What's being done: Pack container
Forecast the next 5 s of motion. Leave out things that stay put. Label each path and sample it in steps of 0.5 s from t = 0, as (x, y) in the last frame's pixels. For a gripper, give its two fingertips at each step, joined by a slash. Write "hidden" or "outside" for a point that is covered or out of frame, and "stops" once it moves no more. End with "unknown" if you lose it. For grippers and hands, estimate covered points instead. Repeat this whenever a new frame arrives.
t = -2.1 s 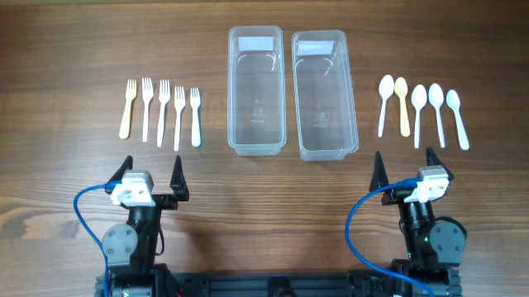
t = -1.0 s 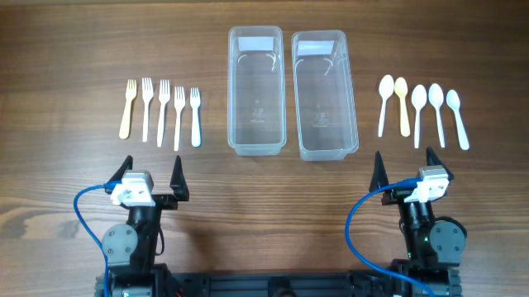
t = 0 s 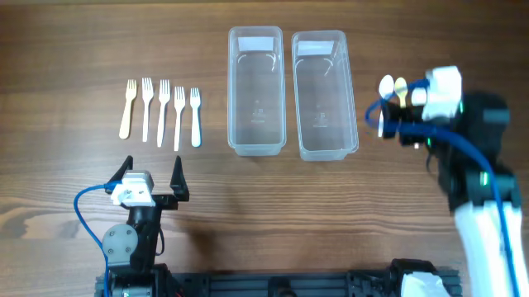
white plastic spoon: (384, 104) (384, 104) (384, 104) (384, 104) (384, 104) (384, 104) (391, 90) (374, 91) (337, 110) (316, 119) (314, 120)
robot's right gripper: (384, 100)/(430, 94) (367, 103)/(403, 104) (383, 101)/(398, 102) (379, 105)/(395, 106) (377, 105)/(392, 105) (385, 104)/(386, 104) (384, 91)/(385, 91) (370, 83)/(370, 83) (328, 98)/(328, 98) (331, 107)/(347, 105) (413, 106)/(432, 107)

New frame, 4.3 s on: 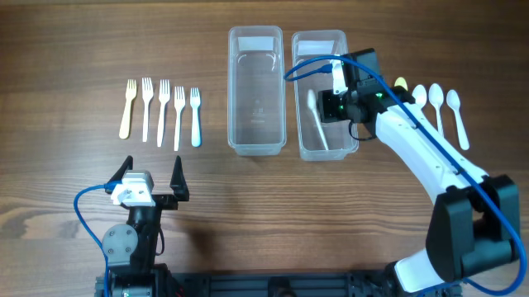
yellow plastic spoon: (403, 106) (403, 106) (403, 106) (403, 106) (403, 106) (403, 106) (403, 106) (401, 107) (393, 108) (388, 84) (346, 88)
robot's right gripper: (319, 105)/(336, 102) (395, 107)/(413, 107) (416, 99)/(433, 100) (402, 109)/(415, 109) (409, 112)/(420, 113) (401, 107)/(418, 109) (398, 103)/(414, 105) (402, 104)/(403, 104) (395, 105)/(397, 105) (396, 76)/(396, 76) (337, 78)/(337, 78)

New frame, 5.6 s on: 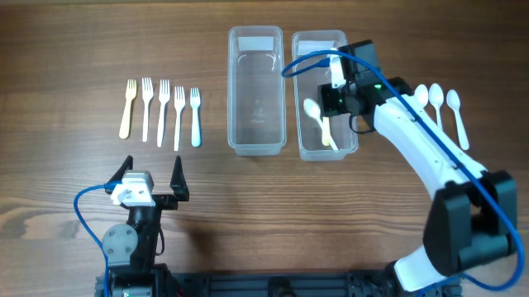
white plastic spoon: (320, 123) (311, 129) stops
white plastic spoon: (419, 114) (419, 114) (419, 114) (418, 110) (415, 101) (413, 93) (375, 82) (329, 93) (311, 113) stops
robot's right gripper: (321, 98)/(337, 95) (406, 96)/(420, 98) (419, 107)/(433, 110) (410, 119)/(422, 121) (416, 118)/(417, 118) (412, 105)/(413, 106) (367, 82)/(368, 82) (324, 93)/(329, 93) (338, 97)/(352, 95) (424, 90)/(450, 95) (434, 99)/(458, 103)

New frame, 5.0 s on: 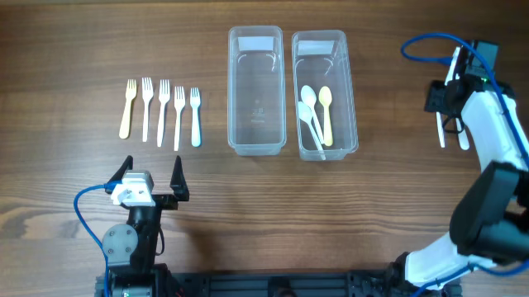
white plastic spoon: (438, 113) (438, 113) (438, 113) (433, 112) (414, 103) (378, 81) (344, 76) (322, 97) (319, 103) stops
robot's right gripper: (434, 101)/(458, 105) (425, 116)/(445, 119) (423, 111)/(442, 114) (424, 110)/(431, 111) (421, 109)/(421, 109) (400, 66)/(400, 66) (331, 71)/(331, 71) (316, 91)/(324, 90) (367, 89)/(377, 89) (473, 98)/(485, 103) (465, 108)/(491, 115)

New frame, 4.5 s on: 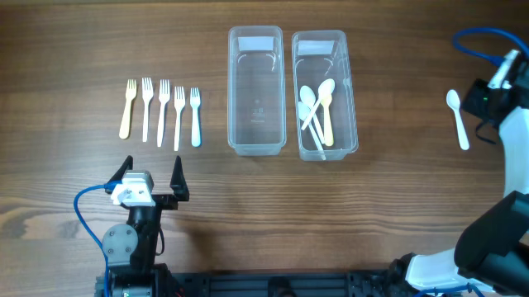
white wide-handled plastic spoon: (458, 119) (458, 119) (456, 119) (450, 115) (444, 104) (439, 94) (372, 65) (315, 79) (312, 95) (308, 101) (308, 101)
robot's right gripper: (477, 99)/(489, 104) (461, 110)/(490, 116) (442, 119)/(471, 125) (450, 114)/(451, 115) (443, 111)/(444, 111) (439, 89)/(441, 90) (358, 61)/(360, 61) (314, 74)/(316, 74) (310, 90)/(315, 89) (311, 81)/(325, 79) (421, 75)/(455, 81)

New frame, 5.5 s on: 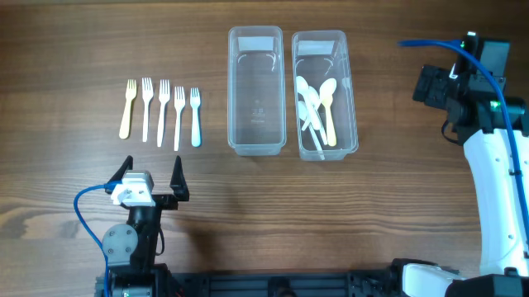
light blue plastic fork: (196, 117) (196, 117) (196, 117) (196, 117) (196, 117) (196, 117) (196, 117) (197, 117) (198, 119) (214, 106) (241, 84)
robot's left gripper: (132, 157)/(177, 158) (143, 155)/(187, 161) (129, 144)/(174, 143) (141, 102)/(182, 94) (179, 108)/(202, 106) (188, 112)/(209, 111) (189, 112)/(208, 111) (194, 112)/(203, 111) (197, 111)/(199, 111) (187, 73)/(188, 73) (241, 78)/(242, 78)

